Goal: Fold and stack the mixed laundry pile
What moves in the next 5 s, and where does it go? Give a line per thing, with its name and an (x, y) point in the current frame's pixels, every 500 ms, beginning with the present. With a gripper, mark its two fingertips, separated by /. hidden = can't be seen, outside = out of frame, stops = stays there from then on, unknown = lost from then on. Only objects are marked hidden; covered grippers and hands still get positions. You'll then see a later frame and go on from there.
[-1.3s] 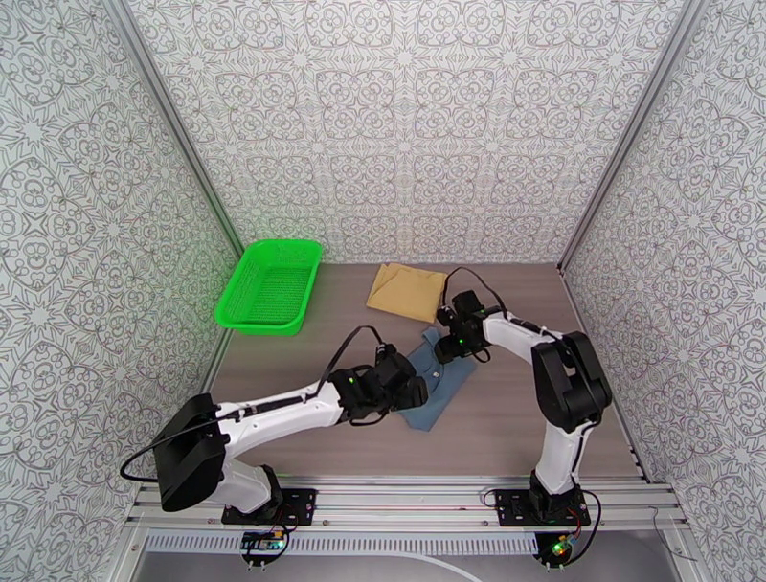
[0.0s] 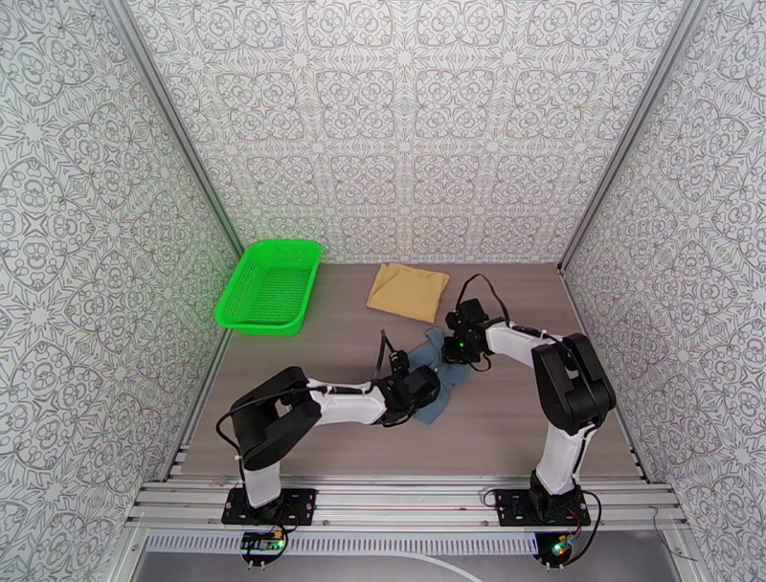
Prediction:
blue shirt: (433, 375) (431, 364) (412, 304) (402, 283) stops
left gripper: (427, 388)/(424, 384) (419, 366)/(416, 363) (395, 300)/(391, 298) (387, 274)/(383, 272) (394, 283)/(383, 275) (398, 277)/(378, 268) (340, 240)/(291, 242) (288, 339)/(240, 352) (291, 347)/(243, 360) (295, 337)/(248, 348) (298, 329)/(251, 338)
right gripper: (445, 356)/(449, 352) (450, 355)/(453, 351) (437, 303)/(441, 300) (425, 279)/(429, 275) (424, 287)/(432, 280) (418, 285)/(439, 275) (462, 260)/(510, 259) (483, 343)/(531, 343) (486, 342)/(534, 341) (493, 335)/(541, 336) (499, 329)/(547, 333)

